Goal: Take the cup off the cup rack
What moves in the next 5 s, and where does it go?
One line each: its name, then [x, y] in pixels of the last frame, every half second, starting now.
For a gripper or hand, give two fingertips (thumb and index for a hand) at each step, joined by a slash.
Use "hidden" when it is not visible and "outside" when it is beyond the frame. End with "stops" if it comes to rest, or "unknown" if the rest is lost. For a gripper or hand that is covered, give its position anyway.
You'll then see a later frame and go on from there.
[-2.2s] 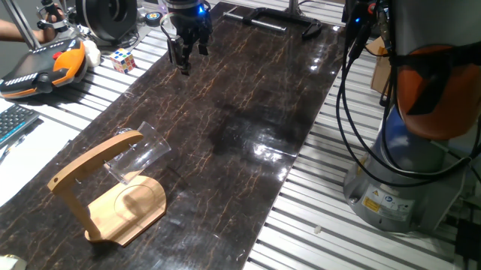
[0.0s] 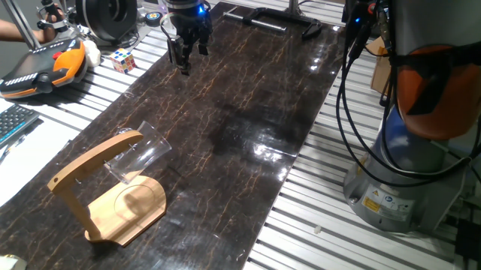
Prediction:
human hand: [53, 17]/[61, 11] [53, 17]/[61, 11] [53, 17]/[61, 11] [53, 17]/[61, 11] [53, 18]/[61, 11] outside outside outside outside outside [29, 11]/[32, 4]
gripper: [186, 73]/[204, 54] [190, 73]/[202, 57] [196, 70]/[199, 64] [197, 67]/[197, 67] [197, 67]/[197, 67] [197, 67]/[197, 67] [197, 68]/[197, 68] [196, 68]/[196, 68] [176, 80]/[186, 79] [161, 102]/[174, 101] [164, 104]/[176, 103]

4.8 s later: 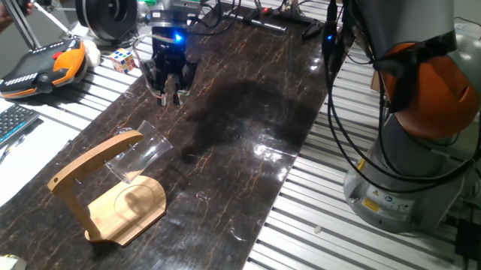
gripper: [163, 105]/[176, 104] [164, 104]/[177, 102] [157, 105]/[173, 103] [149, 110]/[167, 110] [149, 111]/[167, 110] [149, 110]/[168, 110] [147, 109]/[168, 111] [135, 116]/[157, 118] [128, 123]/[149, 125] [131, 125]/[145, 126] [138, 125]/[140, 125]

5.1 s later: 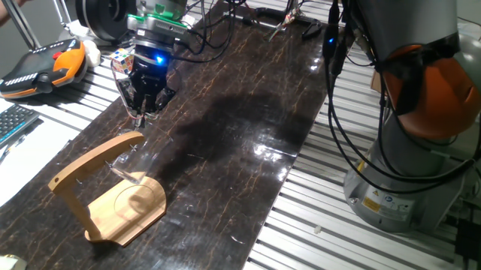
clear plastic cup: [140, 152] [141, 151] [140, 147] [141, 144] [142, 140] [143, 135] [147, 132] [153, 130] [157, 129] [153, 130] [149, 131]
gripper: [138, 125]/[140, 125] [138, 124]/[140, 124] [135, 119]/[136, 120] [135, 116]/[136, 116] [134, 113]/[135, 113] [134, 108]/[135, 109] [141, 107]/[142, 107] [147, 108]/[148, 108] [146, 110]/[147, 110] [141, 116]/[142, 115] [136, 117]/[137, 117]

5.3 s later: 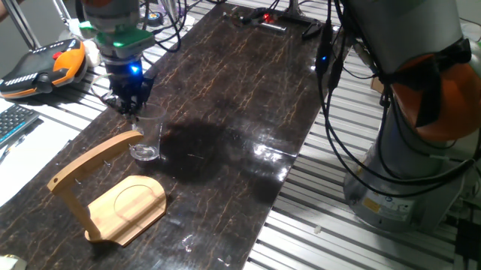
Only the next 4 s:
clear plastic cup: [147, 132] [144, 134] [138, 139] [134, 141] stops
gripper: [132, 119]/[134, 119] [127, 122]/[131, 120] [123, 123]/[126, 121] [122, 121]/[124, 120] [131, 111]/[132, 111] [145, 105]/[146, 105] [151, 104]/[152, 104] [149, 106]/[149, 106] [148, 108]/[148, 107]

